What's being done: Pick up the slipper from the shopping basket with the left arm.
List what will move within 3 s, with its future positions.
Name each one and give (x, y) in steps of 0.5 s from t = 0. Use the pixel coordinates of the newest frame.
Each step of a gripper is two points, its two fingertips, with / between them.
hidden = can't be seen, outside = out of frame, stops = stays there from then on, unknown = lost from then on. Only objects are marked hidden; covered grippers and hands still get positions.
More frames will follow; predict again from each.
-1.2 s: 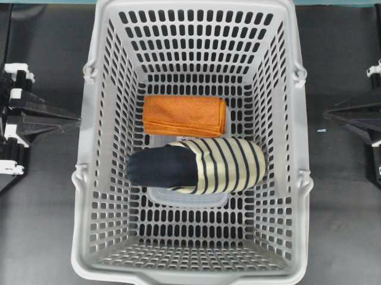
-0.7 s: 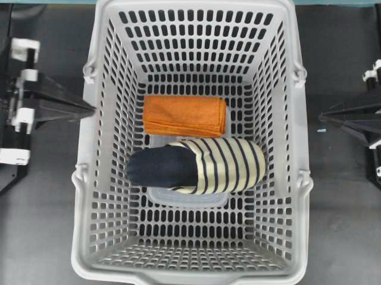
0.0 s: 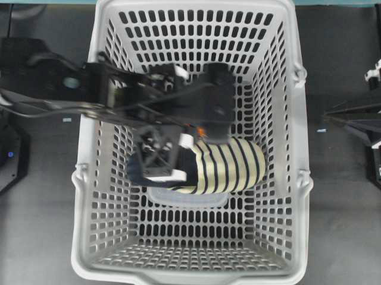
striped slipper with navy insole: (196, 166) (196, 166) (196, 166) (195, 167) (193, 165) (192, 159) (193, 160)
robot's left gripper: (208, 138)/(208, 142) (218, 131)/(221, 177) (219, 144)/(221, 188) (217, 160)/(217, 165) (224, 149)/(224, 155) (228, 148)/(227, 155) (229, 149)/(228, 156)
robot's right gripper: (340, 123)/(338, 114) (359, 127)/(357, 118) (362, 135)/(360, 126) (358, 139)/(356, 130) (361, 139)/(359, 129) stops

